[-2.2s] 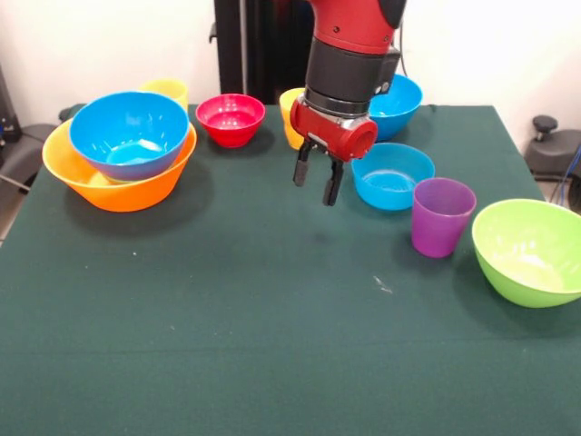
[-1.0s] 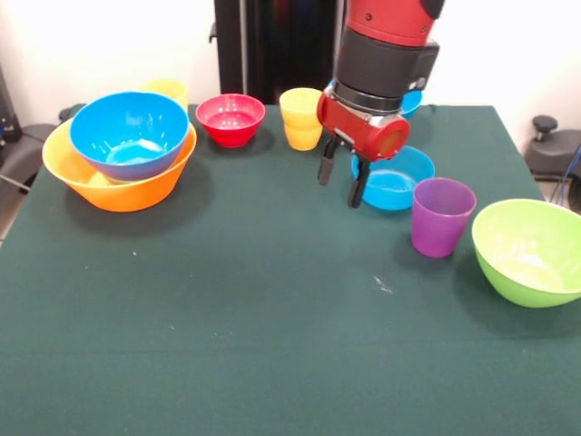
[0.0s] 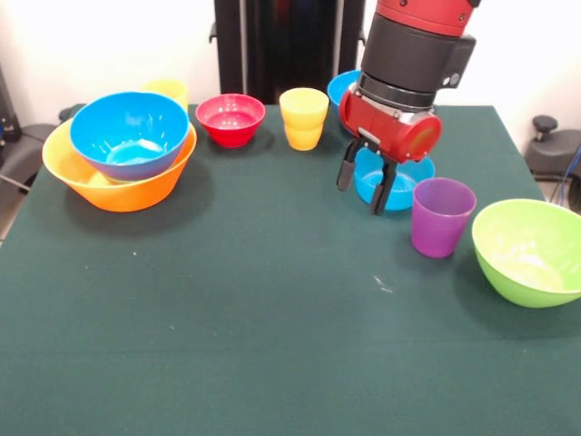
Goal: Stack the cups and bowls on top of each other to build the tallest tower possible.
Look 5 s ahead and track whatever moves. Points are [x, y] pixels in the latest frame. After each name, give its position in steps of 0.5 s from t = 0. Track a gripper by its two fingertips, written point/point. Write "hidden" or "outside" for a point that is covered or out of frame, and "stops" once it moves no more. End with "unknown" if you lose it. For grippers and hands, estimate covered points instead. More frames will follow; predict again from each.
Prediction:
robot gripper: [341, 189]/[377, 213] [341, 195]/[375, 219] [345, 213]/[387, 239] [346, 241]/[393, 264] [351, 246]/[399, 268] [355, 246]/[403, 267] [333, 233]/[373, 257] [337, 215]/[372, 240] [309, 207]/[343, 230] [288, 210]/[326, 230] [282, 217]/[325, 232]

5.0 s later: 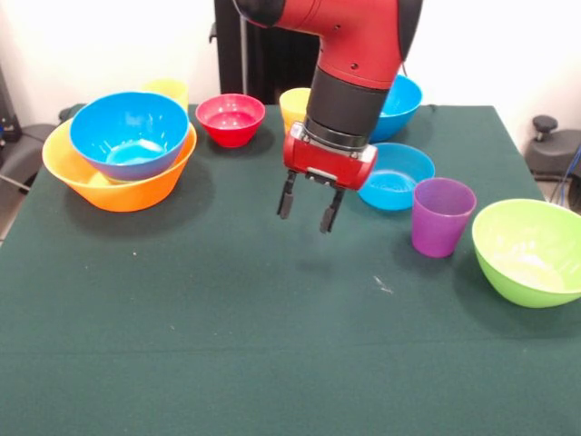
robot gripper: [282, 217]/[325, 232] [305, 225]/[351, 235] [317, 215]/[363, 226] [327, 207]/[376, 221] [340, 206]/[393, 222] [358, 210]/[416, 226] [369, 210]/[428, 226] [384, 215]/[444, 231] [386, 225]/[446, 241] [382, 229]/[442, 245] [389, 231]/[450, 248]

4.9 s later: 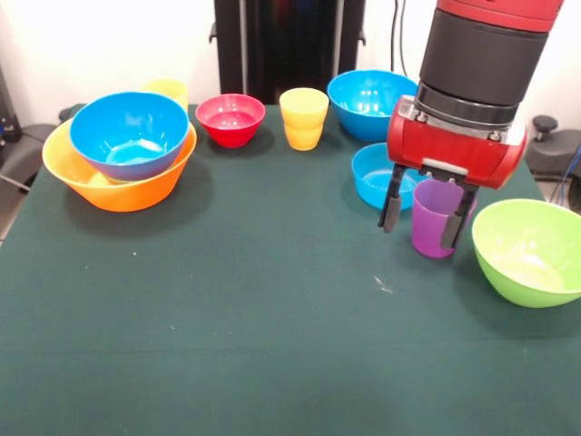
robot gripper: [386, 231]/[448, 247] [402, 233]/[462, 252] [416, 237]/[475, 257] [406, 243]/[460, 264] [406, 242]/[458, 263] [424, 238]/[479, 259] [437, 237]/[493, 258] [444, 233]/[500, 253] [462, 225]/[518, 243] [449, 215]/[503, 232] [437, 210]/[489, 227]

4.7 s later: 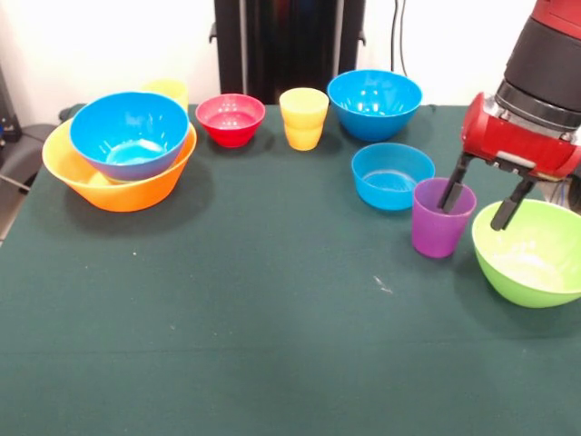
green bowl: [535, 253] [535, 253] [535, 253] [535, 253] [535, 253] [534, 249] [533, 243] stops
robot gripper: [444, 211]/[497, 228] [433, 210]/[484, 227] [439, 209]/[489, 226] [444, 211]/[494, 228] [441, 219]/[489, 236] [437, 236]/[482, 253] [448, 251]/[492, 269] [458, 258]/[502, 275] [449, 243]/[494, 261] [415, 215]/[463, 236] [399, 198]/[449, 220]

